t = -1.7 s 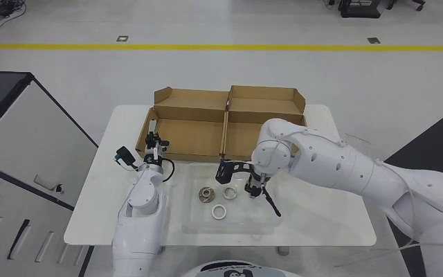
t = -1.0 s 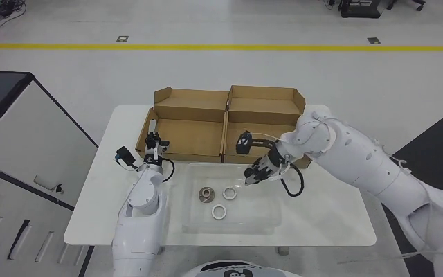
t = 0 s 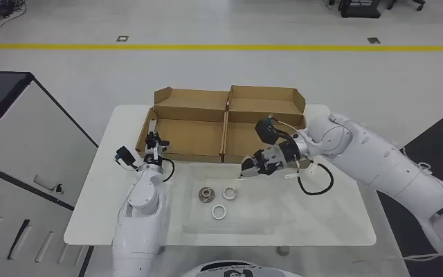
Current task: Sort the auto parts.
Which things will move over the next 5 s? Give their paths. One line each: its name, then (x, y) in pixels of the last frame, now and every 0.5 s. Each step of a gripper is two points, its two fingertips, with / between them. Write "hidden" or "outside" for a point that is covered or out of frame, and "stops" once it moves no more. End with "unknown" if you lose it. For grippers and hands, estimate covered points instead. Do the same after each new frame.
small silver bolt: (239, 177) (237, 178) (235, 177) (248, 167) (258, 158) (258, 158) (271, 152) (270, 157) (292, 157) (310, 152) (284, 149)
robot's right gripper: (240, 173)/(240, 173) (236, 174)/(236, 173) (236, 174)/(235, 174) (242, 161)/(241, 160) (260, 154)/(260, 154) (260, 154)/(260, 154) (277, 144)/(276, 143) (271, 155)/(270, 155) (292, 156)/(291, 156) (315, 146)/(313, 146) (279, 148)/(278, 148)

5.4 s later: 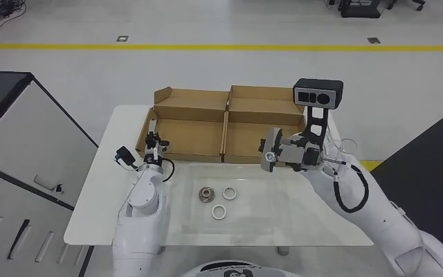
small silver bolt: (270, 157) (262, 154) (276, 160) (295, 152) (299, 149) (302, 149) (305, 149) (286, 136) (255, 114) (252, 104) (251, 92)
robot's right gripper: (271, 153)/(270, 153) (263, 151)/(262, 150) (277, 156)/(276, 156) (315, 146)/(313, 145) (286, 149)/(285, 149) (304, 146)/(303, 146) (304, 146)/(303, 146) (281, 135)/(279, 134) (252, 112)/(252, 112) (255, 102)/(255, 102) (252, 90)/(252, 90)

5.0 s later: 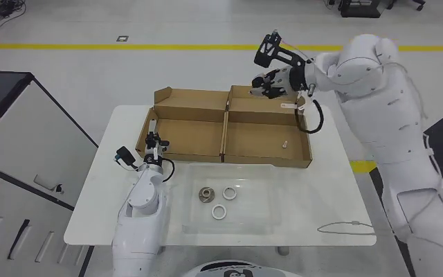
small silver bolt: (251, 92) (251, 108) (260, 120) (269, 132) (269, 138) (270, 144) stops
robot's right gripper: (252, 90)/(252, 90) (251, 105)/(252, 105) (261, 121)/(262, 121) (270, 129)/(270, 129) (271, 137)/(272, 137) (270, 141)/(270, 141) (268, 144)/(268, 144) (259, 150)/(272, 130) (247, 128)/(265, 107) (257, 129)/(261, 111) (320, 140)/(295, 130)

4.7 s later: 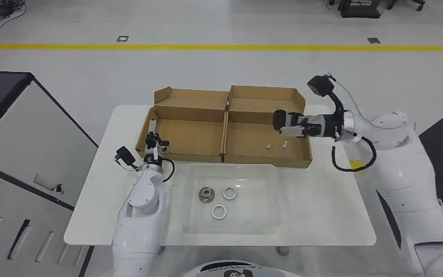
robot's left gripper: (164, 143)/(154, 120) (164, 143)/(154, 120) (164, 143)/(154, 120) (158, 135)/(152, 111) (176, 131)/(200, 120) (188, 140)/(221, 146) (190, 137)/(225, 148) (205, 143)/(242, 172) (222, 158)/(245, 197) (221, 163)/(237, 205) (217, 170)/(225, 215)
robot's right gripper: (280, 135)/(273, 119) (339, 140)/(305, 135) (349, 138)/(309, 134) stops

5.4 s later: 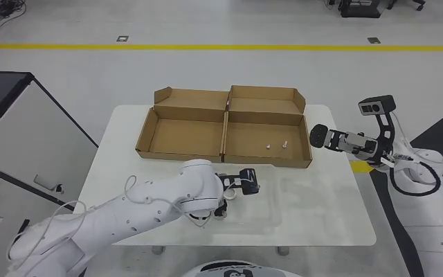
white bearing ring: (219, 212) (219, 212) (219, 212) (219, 212) (219, 212) (219, 212) (219, 212) (221, 213) (224, 211) (230, 190) (230, 168)
robot's left gripper: (218, 175)/(224, 220) (222, 183)/(227, 221) (221, 195)/(223, 214) (218, 197)/(220, 216) (219, 199)/(221, 213) (224, 201)/(225, 215) (223, 203)/(224, 218) (223, 202)/(224, 216) (223, 205)/(223, 205) (227, 185)/(227, 186) (228, 157)/(228, 157)

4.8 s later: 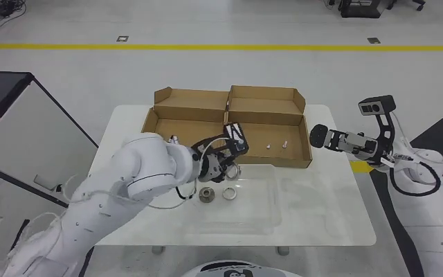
white bearing ring: (233, 171) (225, 163) (206, 160) (186, 157) (167, 154) (140, 145) (150, 148) (144, 147) (131, 146) (118, 144) (116, 143)
robot's left gripper: (231, 165)/(231, 165) (225, 156)/(225, 156) (200, 153)/(200, 153) (186, 145)/(186, 146) (176, 142)/(176, 143) (153, 131)/(152, 132) (164, 136)/(164, 137) (139, 125)/(138, 126) (152, 133)/(152, 134) (129, 128)/(128, 129) (131, 130)/(130, 131)

